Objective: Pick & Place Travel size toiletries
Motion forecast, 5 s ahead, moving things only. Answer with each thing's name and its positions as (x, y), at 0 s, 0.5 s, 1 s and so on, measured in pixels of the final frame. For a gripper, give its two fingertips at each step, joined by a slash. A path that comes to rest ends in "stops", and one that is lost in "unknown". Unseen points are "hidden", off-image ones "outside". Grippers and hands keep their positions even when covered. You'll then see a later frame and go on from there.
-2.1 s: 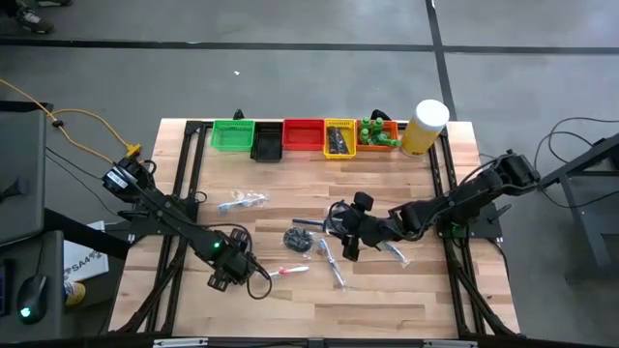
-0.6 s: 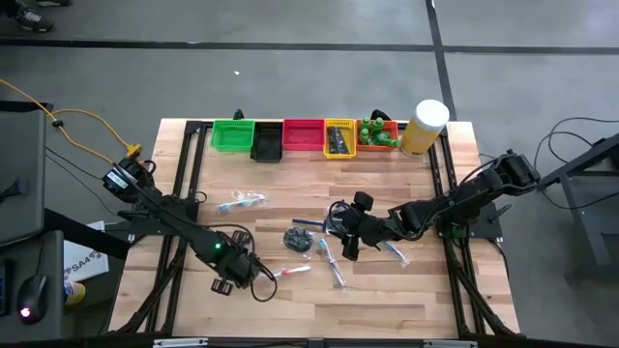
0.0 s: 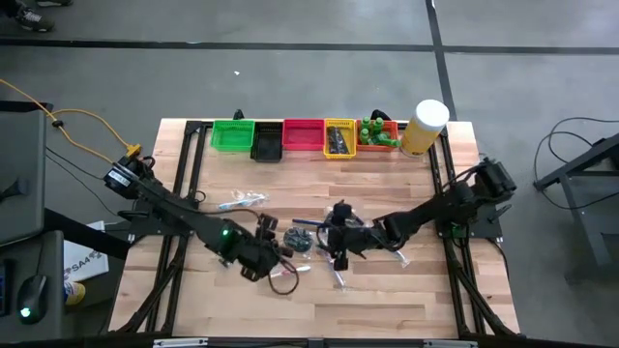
small dark toiletry packet: (287, 252) (307, 242) (312, 245) (317, 247) (318, 248) (317, 248) (325, 202) (334, 155) (335, 141) stops
robot's left gripper: (278, 242)/(275, 251) (294, 234)/(291, 243) (303, 236)/(300, 245) (309, 236)/(307, 245) (314, 239)/(312, 248) (314, 237)/(312, 248) (299, 217)/(297, 232) (270, 206)/(270, 220) (260, 207)/(260, 218) stops
robot's right gripper: (317, 244)/(317, 228) (306, 248)/(305, 232) (304, 258)/(302, 242) (303, 255)/(303, 239) (302, 256)/(302, 241) (302, 251)/(302, 244) (303, 230)/(305, 223) (324, 158)/(329, 154) (334, 128)/(339, 125) (334, 132)/(339, 129) (334, 131)/(344, 127)

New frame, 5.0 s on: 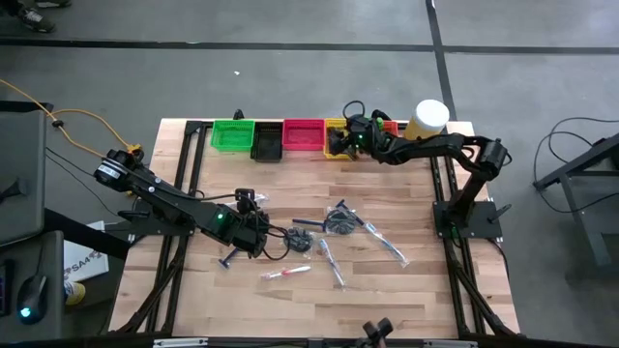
wrapped blue toothbrush: (386, 244) (386, 244) (386, 244) (386, 244) (386, 244) (385, 244) (385, 245) (381, 240) (359, 213) (329, 191) (303, 186)
robot's left gripper: (260, 207)/(260, 219) (260, 208)/(260, 220) (259, 208)/(260, 220) (255, 204)/(256, 215) (256, 205)/(259, 216) (258, 206)/(260, 217) (259, 207)/(261, 218) (258, 208)/(261, 219) (271, 202)/(274, 214) (292, 198)/(292, 210) (299, 188)/(298, 200)
robot's right gripper: (334, 131)/(344, 127) (335, 137)/(342, 132) (354, 185)/(357, 181) (379, 217)/(384, 210) (374, 234)/(380, 226) (376, 238)/(382, 230) (376, 240)/(380, 235) (382, 238)/(382, 237) (363, 207)/(363, 207) (324, 188)/(324, 187) (297, 187)/(297, 186)

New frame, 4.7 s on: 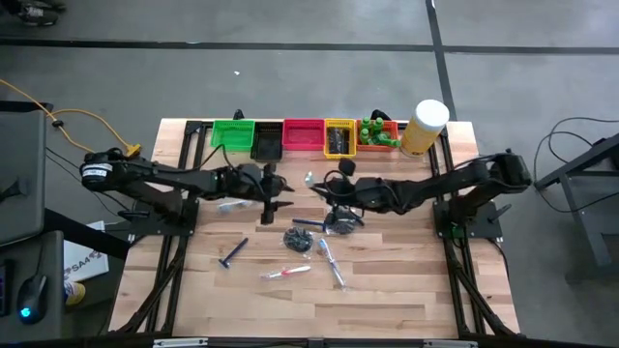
wrapped blue toothbrush: (312, 186) (296, 186) (296, 180) (296, 179) (299, 172) (306, 137) (309, 125) (309, 128) (307, 130) stops
robot's left gripper: (295, 192)/(295, 203) (299, 189)/(298, 200) (301, 187)/(300, 198) (300, 191)/(300, 192) (300, 176)/(301, 177) (302, 143)/(303, 144) (299, 135)/(300, 137) (294, 134)/(295, 136) stops
robot's right gripper: (310, 188)/(310, 187) (293, 189)/(293, 188) (292, 184)/(292, 183) (292, 181)/(292, 180) (311, 168)/(320, 153) (332, 167)/(346, 151) (332, 174)/(344, 157) stops

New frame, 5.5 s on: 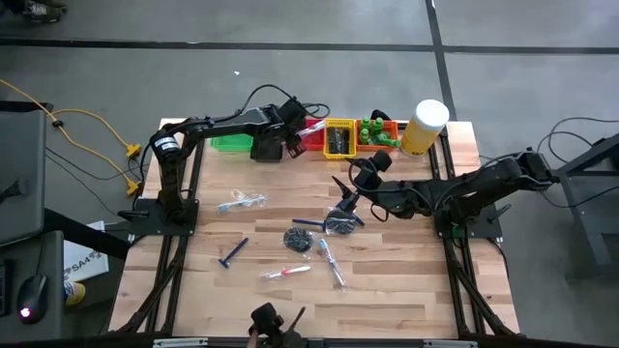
robot's left gripper: (291, 129)/(296, 138) (311, 128)/(315, 135) (307, 132)/(308, 132) (311, 133)/(311, 133) (301, 134)/(301, 134) (310, 120)/(310, 120) (310, 118)/(310, 118) (303, 129)/(303, 129) (298, 127)/(298, 127) (287, 132)/(290, 142) (286, 128)/(290, 136)

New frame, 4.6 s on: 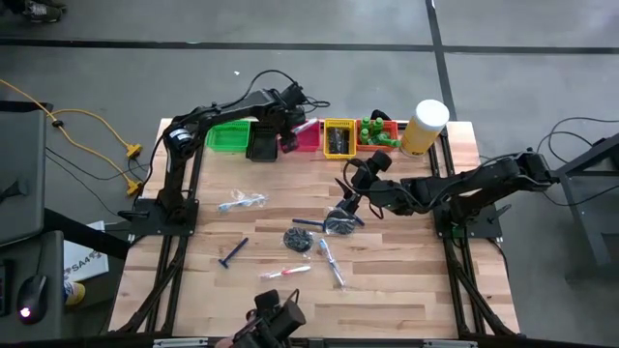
robot's left gripper: (287, 131)/(291, 141) (286, 128)/(290, 136) (288, 135)/(290, 140) (288, 135)/(288, 137) (280, 134)/(281, 135) (281, 131)/(283, 136) (279, 132)/(282, 138) (281, 166)/(283, 173) (285, 188)/(286, 196) (284, 194)/(285, 202) (284, 194)/(285, 202)
robot's right gripper: (336, 178)/(347, 162) (337, 178)/(348, 162) (337, 178)/(348, 162) (337, 178)/(348, 162) (337, 178)/(348, 162) (337, 178)/(348, 162) (340, 192)/(350, 178) (352, 217)/(364, 209) (349, 230)/(362, 227) (340, 227)/(353, 227) (340, 221)/(353, 222)

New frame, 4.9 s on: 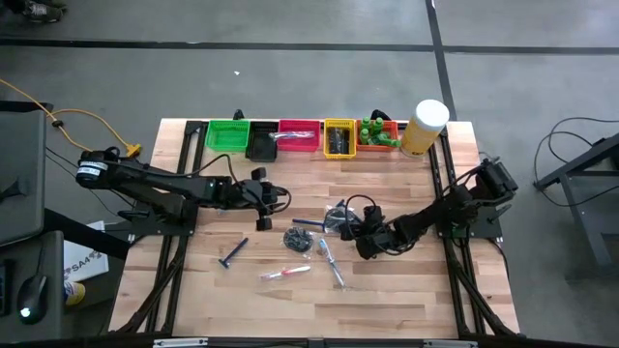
round dark item in clear wrapper: (339, 219) (338, 218) (336, 217) (336, 216) (336, 214) (335, 210) (326, 206) (317, 206) (308, 207) (305, 205) (303, 203)
robot's left gripper: (284, 194)/(285, 202) (284, 194)/(285, 202) (284, 195)/(285, 203) (284, 195)/(285, 203) (284, 195)/(285, 203) (287, 194)/(288, 202) (293, 195)/(293, 203) stops
robot's right gripper: (340, 223)/(353, 224) (343, 222)/(351, 223) (346, 223)/(349, 222) (346, 221)/(346, 221) (344, 220)/(344, 220) (346, 216)/(346, 216) (340, 211)/(340, 211) (327, 208)/(327, 208) (321, 206)/(321, 206) (325, 210)/(325, 209) (322, 205)/(322, 205)

